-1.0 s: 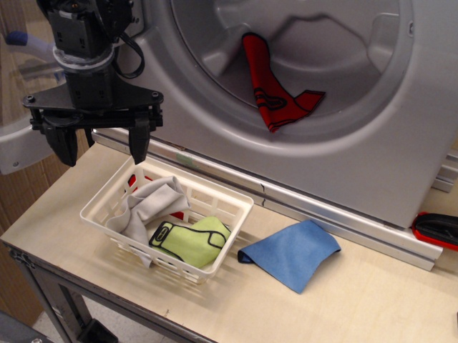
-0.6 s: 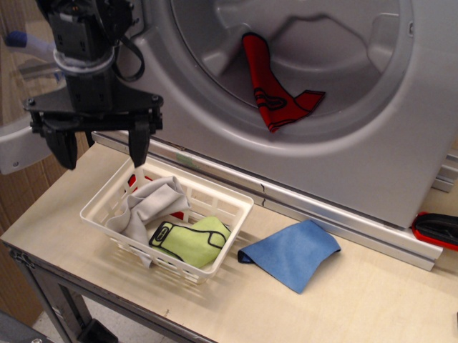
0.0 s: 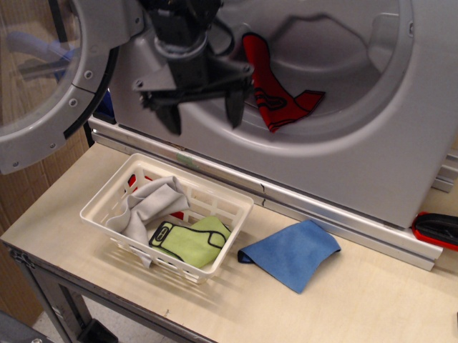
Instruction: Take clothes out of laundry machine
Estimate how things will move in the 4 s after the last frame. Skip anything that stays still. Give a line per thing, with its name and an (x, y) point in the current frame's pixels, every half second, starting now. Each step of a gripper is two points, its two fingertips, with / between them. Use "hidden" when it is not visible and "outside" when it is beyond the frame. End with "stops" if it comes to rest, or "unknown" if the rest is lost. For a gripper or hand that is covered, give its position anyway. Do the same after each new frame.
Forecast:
red cloth with black trim: (275, 89) (275, 89) (275, 89) (277, 93) (281, 99) (218, 149) (155, 198) (169, 215) (174, 224)
black robot gripper: (176, 134)/(235, 127) (206, 109)/(262, 101) (240, 94)/(291, 86) (255, 99)/(292, 95) (260, 106)/(273, 104) (201, 146)/(213, 144) (141, 186)/(153, 184) (156, 209)/(170, 206) (155, 224)/(180, 220)

